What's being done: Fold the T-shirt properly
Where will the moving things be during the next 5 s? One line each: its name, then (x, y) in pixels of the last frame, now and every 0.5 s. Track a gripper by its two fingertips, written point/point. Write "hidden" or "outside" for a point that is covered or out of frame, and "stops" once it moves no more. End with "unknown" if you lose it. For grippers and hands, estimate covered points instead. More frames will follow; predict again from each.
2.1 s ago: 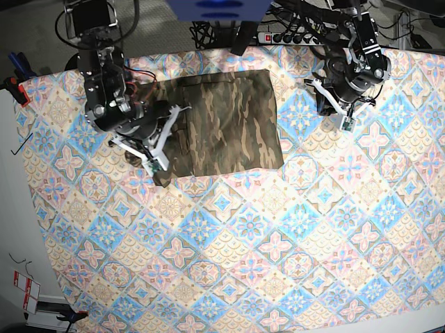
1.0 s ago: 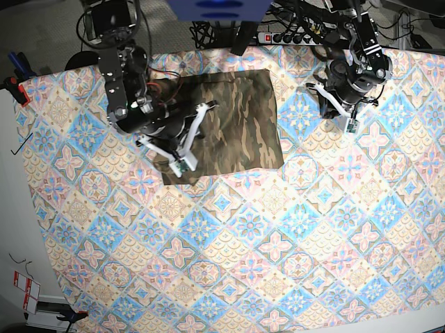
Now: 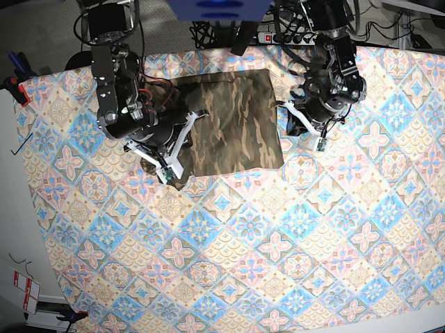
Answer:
camouflage T-shirt: (216, 125) (219, 124) (223, 124) (225, 123) (227, 122) (226, 122) (222, 124) (217, 125) stops
robot's left gripper: (290, 125)/(290, 125) (284, 125)/(283, 125) (284, 125)/(283, 125) (283, 125)/(283, 125) (274, 126)/(274, 126) (264, 129)/(263, 129) (253, 131)/(252, 131) stops
robot's right gripper: (185, 134)/(184, 135) (185, 134)/(184, 134) (203, 122)/(202, 123) (223, 118)/(222, 119) (235, 131)/(233, 132) (239, 132)/(237, 133) (238, 132)/(237, 133) (233, 132)/(232, 133) (234, 118)/(233, 119) (236, 118)/(235, 119) (238, 121)/(235, 122)

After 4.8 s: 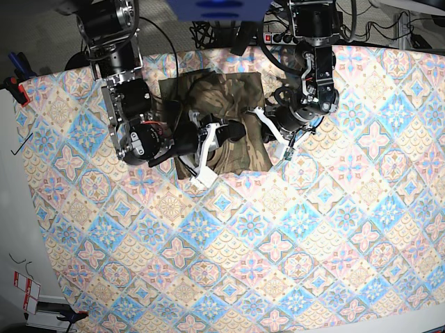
camouflage T-shirt: (216, 124) (216, 124) (216, 123) (217, 123) (222, 122) (223, 122) (224, 123) (225, 123) (225, 117) stops
robot's left gripper: (250, 132)/(249, 132) (256, 131)/(255, 131) (330, 119)/(329, 119) (355, 111)/(354, 111) (355, 113)/(355, 113) (355, 115)/(355, 115) (358, 115)/(358, 115) (363, 116)/(363, 116) (351, 120)/(351, 120) (366, 89)/(365, 89) (335, 75)/(335, 75)
robot's right gripper: (238, 123)/(237, 123) (241, 115)/(229, 122) (244, 114)/(232, 122) (253, 111)/(243, 122) (265, 104)/(259, 121) (258, 128)/(250, 143) (210, 123)/(210, 123) (216, 80)/(216, 80) (241, 105)/(241, 106) (120, 132)/(120, 132) (111, 126)/(111, 126)

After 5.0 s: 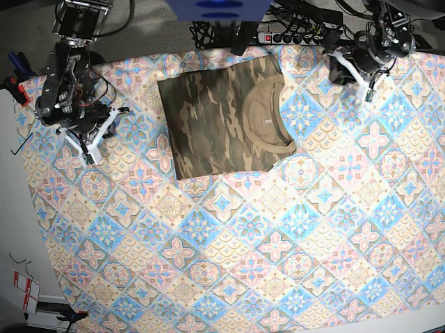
camouflage T-shirt: (225, 117) (225, 117) (225, 117) (225, 117) (225, 117) (225, 117) (218, 120) (219, 117) (229, 110) (243, 117) (254, 130)
robot's left gripper: (335, 75)/(335, 75) (335, 105)/(321, 103) (328, 111)/(308, 107) (294, 104)/(272, 103) (265, 115)/(245, 114) (248, 120)/(227, 117) (238, 122)/(224, 120) (232, 119)/(230, 119) (258, 118)/(256, 116) (273, 141)/(271, 138) (273, 161)/(272, 158)
robot's right gripper: (111, 126)/(111, 126) (110, 117)/(110, 117) stops

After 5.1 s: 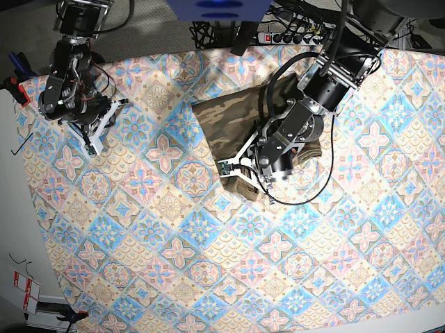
camouflage T-shirt: (257, 133) (254, 133) (244, 126) (244, 127) (243, 128) (245, 132) (246, 137) (246, 139) (246, 139) (248, 135) (248, 134)
robot's left gripper: (270, 163)/(270, 159) (244, 159)/(244, 155) (227, 155)/(227, 152) (233, 156)/(232, 152) (233, 156)/(233, 152) (235, 168)/(234, 150) (241, 185)/(240, 157) (245, 202)/(241, 169) (272, 119)/(272, 119) (280, 91)/(280, 91) (310, 103)/(310, 103)
robot's right gripper: (111, 114)/(111, 114) (113, 109)/(113, 109) (115, 110)/(115, 110) (115, 110)/(115, 110) (115, 110)/(115, 110) (115, 109)/(115, 110) (115, 110)/(115, 110) (120, 111)/(120, 111) (121, 110)/(121, 110) (121, 110)/(121, 110) (131, 106)/(131, 106)

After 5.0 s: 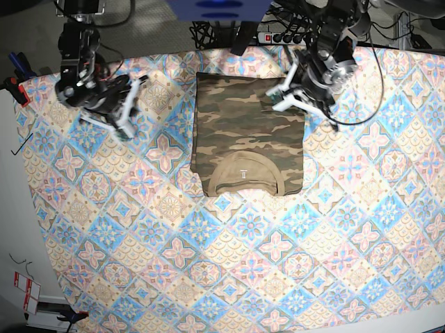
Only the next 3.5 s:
robot's left gripper: (310, 103)/(310, 103) (380, 81)/(380, 81) (387, 68)/(387, 68) (382, 63)/(382, 63) (347, 17)/(346, 17) outside (287, 8)/(287, 8) (295, 20)/(295, 20)
robot's right gripper: (131, 106)/(131, 106) (202, 96)/(202, 97) (210, 82)/(210, 82) (206, 96)/(206, 96) (133, 70)/(133, 71) (124, 23)/(123, 23) outside outside

